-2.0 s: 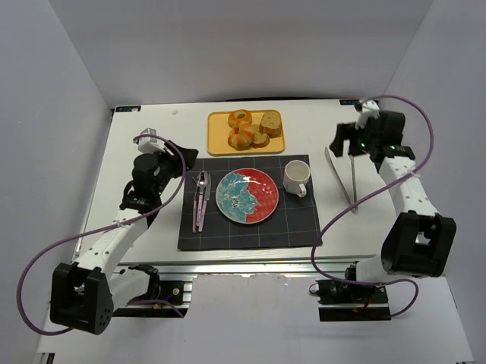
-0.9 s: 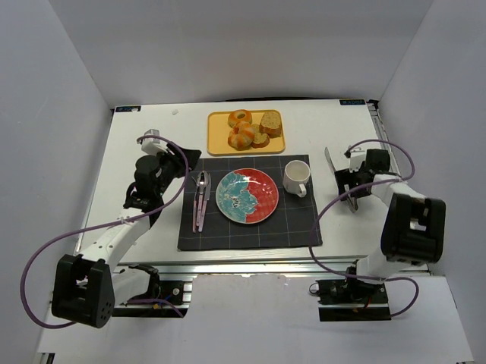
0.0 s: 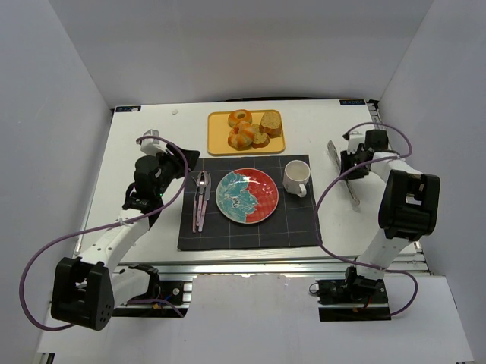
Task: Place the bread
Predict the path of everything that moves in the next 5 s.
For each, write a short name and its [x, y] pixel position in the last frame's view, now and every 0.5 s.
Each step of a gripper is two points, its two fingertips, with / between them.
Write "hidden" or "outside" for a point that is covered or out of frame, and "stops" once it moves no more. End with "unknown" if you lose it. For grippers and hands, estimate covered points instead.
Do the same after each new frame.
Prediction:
metal tongs: [344, 173] [308, 118] [286, 125] [272, 130] [267, 130] [267, 131] [265, 135] [265, 138] [266, 144] [268, 151] [277, 185]
twisted bread roll: [241, 136] [241, 136] [241, 136] [241, 136] [241, 136] [241, 136] [241, 136] [240, 137] [237, 141] [232, 151] [241, 191]
robot's left gripper: [191, 155]/[199, 152] [190, 156]/[198, 153] [188, 156]/[196, 153] [187, 158]/[195, 154] [185, 156]/[193, 152] [185, 156]/[193, 152] [185, 156]/[193, 152] [184, 155]/[192, 152] [184, 155]/[192, 151] [180, 154]/[188, 150] [180, 157]/[189, 153]
robot's right gripper: [340, 178]/[344, 177] [309, 126]/[318, 122] [274, 140]/[279, 135] [267, 135]/[276, 133] [265, 134]/[274, 134] [264, 137]/[274, 137] [262, 141]/[272, 141] [263, 142]/[269, 142] [262, 143]/[266, 143] [265, 154]/[268, 154] [276, 189]/[278, 188]

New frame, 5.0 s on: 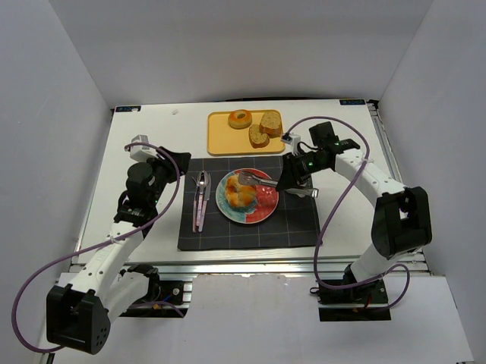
metal tongs: [277, 185] [277, 177] [276, 172] [272, 160] [265, 136] [264, 130] [263, 130] [261, 132] [262, 132] [263, 133] [275, 167]
bagel: [240, 119] [240, 119] [240, 119] [240, 119] [240, 119] [240, 119] [240, 119] [240, 119] [239, 119] [235, 121] [241, 157]
robot's right gripper: [276, 189]/[278, 188] [276, 186]/[282, 183] [275, 180]/[281, 176] [271, 165]/[277, 161] [264, 139]/[271, 132] [258, 135]/[262, 125] [260, 134]/[263, 124] [260, 134]/[264, 125] [261, 133]/[263, 126] [261, 135]/[262, 134] [280, 174]/[280, 172]

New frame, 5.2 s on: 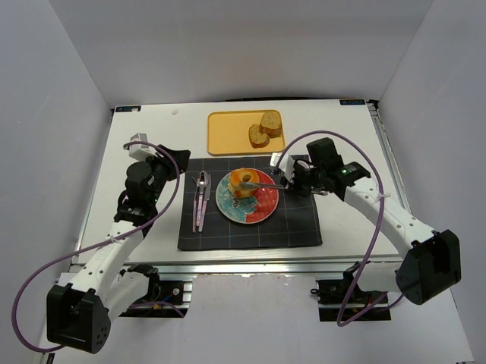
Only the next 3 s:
metal tongs: [283, 188] [282, 191] [278, 194] [280, 187] [302, 174] [352, 176] [351, 180]
robot's left gripper: [179, 154]/[188, 150] [178, 157]/[187, 153] [178, 157]/[186, 153] [180, 158]/[188, 154] [187, 155]/[187, 155] [189, 156]/[193, 154] [194, 163]/[202, 160]
robot's right gripper: [284, 189]/[285, 187] [283, 193]/[283, 191] [280, 202]/[282, 192] [280, 197]/[282, 187] [316, 146]/[316, 146] [350, 181]/[352, 181] [341, 184]/[362, 184]

